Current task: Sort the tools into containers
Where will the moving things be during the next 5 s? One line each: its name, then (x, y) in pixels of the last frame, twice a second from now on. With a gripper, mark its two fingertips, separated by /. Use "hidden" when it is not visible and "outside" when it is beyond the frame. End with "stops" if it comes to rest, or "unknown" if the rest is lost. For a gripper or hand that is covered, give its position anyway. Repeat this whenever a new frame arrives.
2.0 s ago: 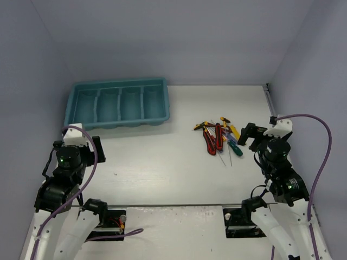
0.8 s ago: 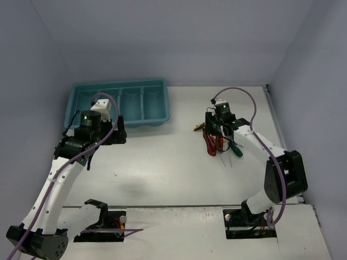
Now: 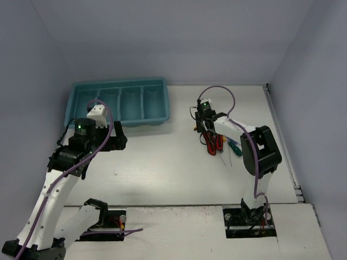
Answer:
yellow and black T-handle hex key: (208, 136) (205, 136) (203, 116) (193, 109) (188, 113) (182, 115) (182, 115) (174, 112) (127, 104) (86, 88) (76, 88)
robot's left gripper: (105, 139)/(126, 139) (105, 140)/(126, 139) (115, 131)/(135, 130) (158, 116)/(174, 117) (162, 99)/(175, 97) (166, 98)/(177, 97) (170, 100)/(178, 99) (173, 99)/(176, 99) (129, 89)/(133, 89) (74, 68)/(78, 68) (72, 71)/(75, 71)
robot's right gripper: (201, 129)/(207, 129) (203, 129)/(205, 128) (201, 109)/(204, 109) (192, 102)/(195, 102) (182, 106)/(185, 106) (179, 107)/(181, 107) (178, 106)/(181, 106) (176, 106)/(179, 106) (175, 115)/(191, 113) (191, 131)/(208, 128) (191, 139)/(207, 136)

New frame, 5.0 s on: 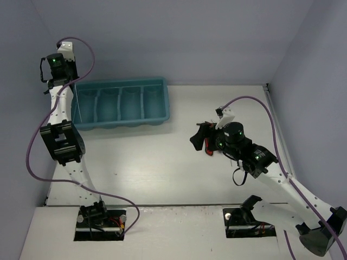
yellow and black T-handle hex key: (75, 88) (78, 92) (79, 97) stops
yellow and black T-handle hex key: (227, 133) (227, 133) (227, 133) (227, 133) (227, 133) (227, 133) (227, 133) (226, 133) (223, 128) (215, 106) (198, 112)
robot's left gripper: (72, 71)/(75, 71) (75, 77)/(78, 77) (74, 87)/(89, 86) (62, 75)/(80, 69) (115, 124)/(132, 122) (116, 134)/(132, 131) (118, 135)/(135, 133) (119, 136)/(136, 134) (120, 133)/(137, 131) (145, 111)/(161, 109) (176, 107)/(194, 106)
robot's right gripper: (191, 139)/(207, 137) (191, 140)/(208, 138) (196, 138)/(214, 138) (226, 127)/(240, 129) (226, 125)/(230, 126) (224, 129)/(227, 129) (222, 128)/(227, 129) (222, 125)/(226, 125) (223, 124)/(225, 124) (210, 99)/(213, 99) (191, 107)/(194, 106)

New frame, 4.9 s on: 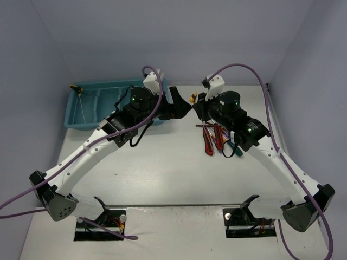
yellow and black T-handle hex key: (198, 111) (195, 114) (193, 116) (192, 117) (190, 117) (180, 117) (84, 96) (66, 79) (76, 89) (82, 94) (87, 97)
robot's left gripper: (174, 106)/(190, 106) (172, 103)/(189, 100) (173, 96)/(186, 93) (175, 103)/(187, 100) (180, 105)/(186, 104) (175, 103)/(178, 102) (89, 79)/(92, 78) (65, 63)/(68, 63) (73, 78)/(76, 78) (78, 92)/(84, 91) (70, 88)/(86, 84)
robot's right gripper: (194, 105)/(197, 104) (190, 108)/(193, 106) (186, 112)/(189, 110) (185, 113)/(187, 111) (184, 113)/(187, 112) (177, 117)/(193, 109) (182, 124)/(200, 115) (182, 140)/(198, 133) (182, 143)/(198, 137) (185, 146)/(201, 141) (196, 142)/(213, 140)

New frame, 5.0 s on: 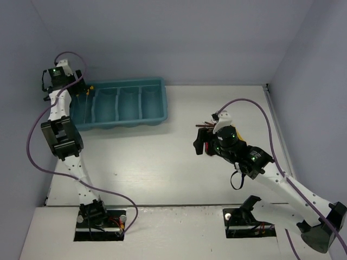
red and black utility knife: hidden (219, 137) (219, 137) (205, 120) (173, 98) (159, 102) (153, 110) stops
red and black utility knife: (208, 142) (208, 142) (208, 142) (208, 142) (208, 142) (208, 142) (208, 142) (208, 142) (208, 142) (205, 141) (178, 101)
robot's left gripper: (72, 91)/(87, 87) (79, 78)/(97, 72) (119, 135)/(136, 132) (125, 135)/(142, 132) (119, 136)/(137, 133) (110, 146)/(128, 143) (112, 142)/(131, 140) (115, 137)/(134, 136) (113, 139)/(132, 137) stops
robot's right gripper: (195, 143)/(212, 140) (215, 139)/(232, 141) (211, 140)/(224, 141) (214, 138)/(221, 138) (170, 97)/(178, 96) (149, 109)/(158, 108) (175, 112)/(188, 111) (204, 152)/(216, 151) (200, 150)/(211, 150) (201, 147)/(209, 147) (180, 106)/(187, 106)

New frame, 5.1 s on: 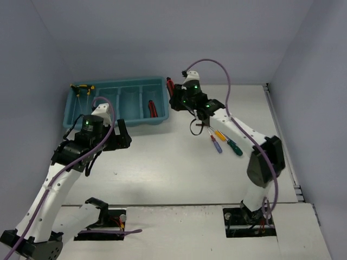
red and black utility knife: (172, 93) (158, 104) (157, 107) stops
yellow utility knife: hidden hidden hidden hidden (237, 135) (228, 121) (213, 97) (158, 94) (157, 102) stops
robot's left gripper: (111, 141)/(130, 139) (112, 144)/(131, 142) (114, 141)/(133, 140) (120, 139)/(138, 138) (123, 139)/(141, 140) (123, 139)/(141, 140) (121, 139)/(139, 140) (114, 145)/(133, 145) (114, 147)/(133, 147) (125, 137)/(143, 136) (134, 135)/(151, 134)
robot's right gripper: (170, 102)/(178, 102) (153, 107)/(161, 107) (196, 102)/(207, 102) (239, 123)/(248, 126) (234, 135)/(243, 137) (236, 137)/(240, 137) (208, 99)/(213, 100) (154, 97)/(158, 97) (157, 102)/(167, 101) (207, 140)/(216, 140) (211, 152)/(221, 152)

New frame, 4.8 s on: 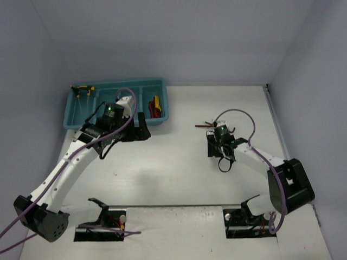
blue and red screwdriver: hidden (215, 142) (215, 142) (205, 136) (158, 109) (132, 102) (131, 110) hidden hidden hidden (131, 112)
green-handled screwdriver: hidden (230, 146) (230, 146) (230, 146) (230, 146) (230, 146) (230, 146) (230, 146) (226, 147) (216, 145) (186, 117)
orange-handled screwdriver: hidden hidden hidden hidden hidden hidden (217, 134) (217, 134) (215, 135) (209, 136) (196, 137)
robot's left gripper: (132, 136)/(150, 134) (133, 136)/(151, 134) (132, 136)/(150, 135) (131, 139)/(148, 137) (109, 143)/(129, 141) (94, 148)/(116, 146) (104, 138)/(126, 138) (123, 132)/(142, 133) (126, 131)/(145, 133) (125, 131)/(144, 132) (119, 131)/(139, 132)
robot's right gripper: (210, 153)/(219, 153) (209, 147)/(219, 147) (213, 147)/(222, 147) (208, 146)/(212, 145) (153, 94)/(157, 93) (131, 111)/(138, 111) (168, 101)/(179, 100) (225, 140)/(239, 142) (224, 151)/(238, 155) (220, 155)/(226, 156) (193, 117)/(199, 117)

